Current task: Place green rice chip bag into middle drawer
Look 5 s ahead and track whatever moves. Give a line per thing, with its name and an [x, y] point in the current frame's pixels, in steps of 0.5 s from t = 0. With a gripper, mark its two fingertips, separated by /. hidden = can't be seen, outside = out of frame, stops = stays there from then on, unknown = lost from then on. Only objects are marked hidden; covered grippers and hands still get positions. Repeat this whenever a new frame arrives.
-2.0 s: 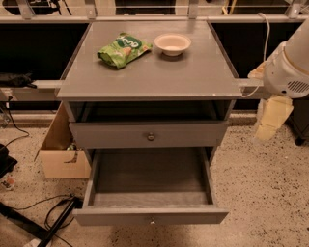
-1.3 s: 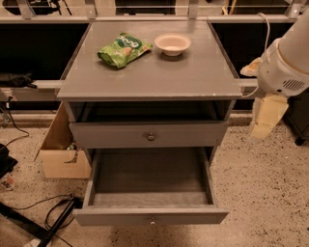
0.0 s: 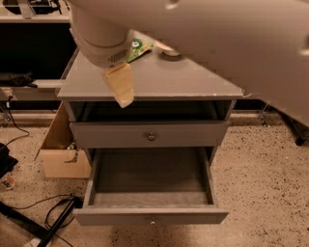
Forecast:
robot gripper: [126, 105]/[96, 30] [107, 96]/[79, 26] [112, 88]/[82, 24] [119, 83]/[87, 25] [130, 69]/[92, 24] [137, 55]/[95, 24] [137, 51]/[96, 27] [137, 54]/[101, 35] [136, 57]/[105, 40] [135, 58]/[109, 44] [130, 56]/[115, 47]

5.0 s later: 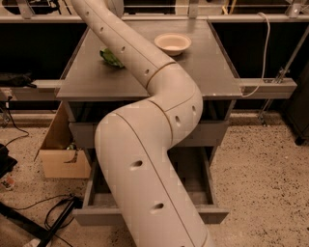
green rice chip bag: [124, 51] [125, 48] [123, 43] [127, 22] [114, 21] [92, 29] [70, 38] [125, 117] [155, 165] [172, 189] [174, 186]
robot gripper: [130, 56]/[115, 47] [127, 52]/[120, 47] [126, 47]/[119, 42] [129, 27]/[122, 20] [118, 29]/[109, 17] [99, 43]/[90, 23] [80, 57]/[70, 30] [126, 131]/[126, 112] [155, 177]/[156, 159] [172, 201]/[174, 183] [174, 197]/[176, 180]

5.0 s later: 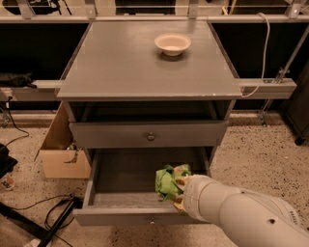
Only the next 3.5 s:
green rice chip bag: [174, 186] [173, 178] [170, 172] [165, 169] [165, 167] [168, 168] [168, 167] [166, 170]
robot gripper: [174, 197]/[176, 180] [171, 186]/[174, 170] [168, 178]/[170, 163] [163, 173]/[165, 158] [163, 171]/[165, 156] [166, 172]/[168, 157] [166, 171]/[168, 157] [164, 175]/[166, 155]

